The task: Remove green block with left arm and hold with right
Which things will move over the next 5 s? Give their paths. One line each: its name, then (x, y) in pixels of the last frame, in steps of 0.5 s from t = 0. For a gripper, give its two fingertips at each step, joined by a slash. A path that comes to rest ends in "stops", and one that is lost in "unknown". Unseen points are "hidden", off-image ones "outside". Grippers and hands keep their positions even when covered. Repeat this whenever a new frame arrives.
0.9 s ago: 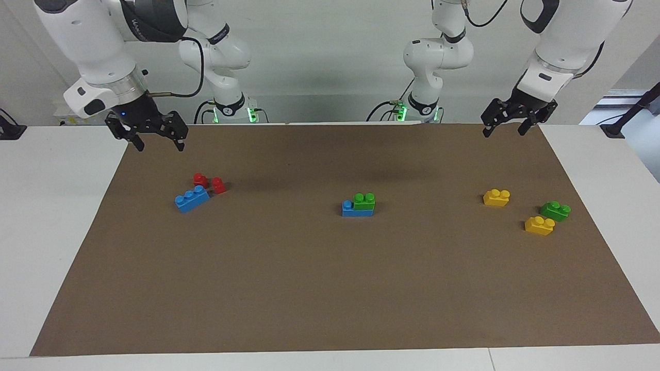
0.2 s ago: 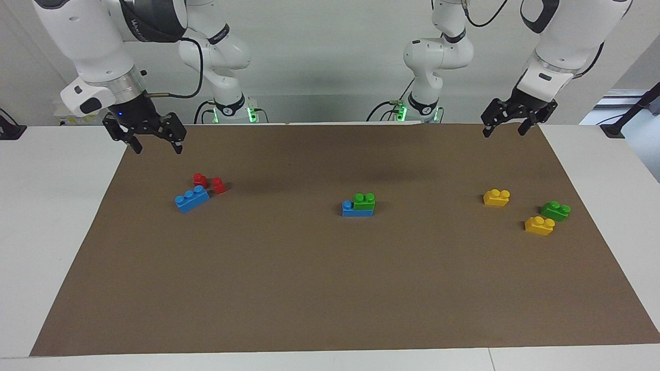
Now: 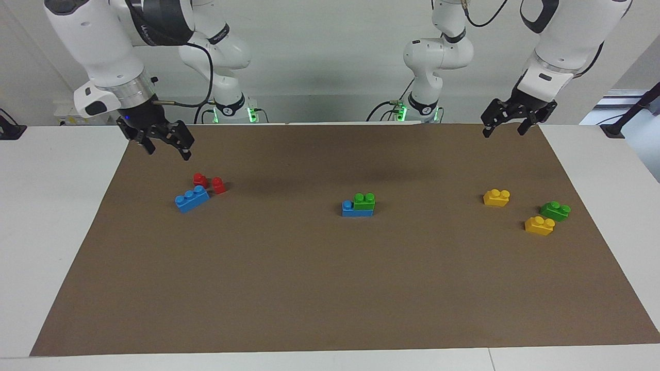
robot's left gripper: (488, 135)/(521, 132) (479, 144)/(504, 132) (429, 159)/(441, 140) (399, 170)/(400, 148) (389, 194)/(383, 171) (385, 205)/(376, 183) (380, 213)/(371, 190) (377, 215)/(368, 193) (376, 215)/(368, 193) (368, 208)/(365, 200) (370, 205)/(368, 197)
robot's right gripper: (156, 152)/(189, 158) (227, 161)/(244, 179) (282, 175)/(287, 199) (307, 184)/(311, 208) (327, 190)/(331, 213) (338, 195)/(343, 217) (343, 199)/(347, 221) (349, 208)/(351, 217) stops

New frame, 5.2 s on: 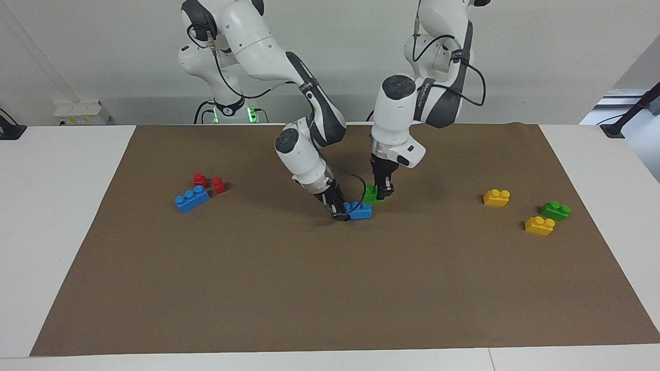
green block: (374, 195) (411, 182) (478, 181) (506, 201) (507, 221) (500, 237) stops
long blue block: (356, 211) (344, 216) (253, 219) (207, 222) (211, 226) stops
robot's left gripper: (381, 199)/(379, 191) (420, 188)/(418, 179) (489, 184)/(489, 175) (519, 209)/(518, 200) (515, 229)/(515, 220) (510, 244)/(508, 235) (510, 248)/(509, 238) (514, 253)/(511, 229) (521, 223)/(531, 204) (514, 167)/(540, 157) (503, 142)/(534, 138)
robot's right gripper: (348, 212)/(349, 219) (335, 218)/(337, 226) (238, 223)/(239, 233) (200, 225)/(200, 234) (206, 228)/(206, 237) (201, 221)/(199, 244) (196, 201)/(209, 220) (171, 170)/(203, 175) (151, 160)/(188, 161) (140, 150)/(179, 151) (140, 151)/(178, 152)

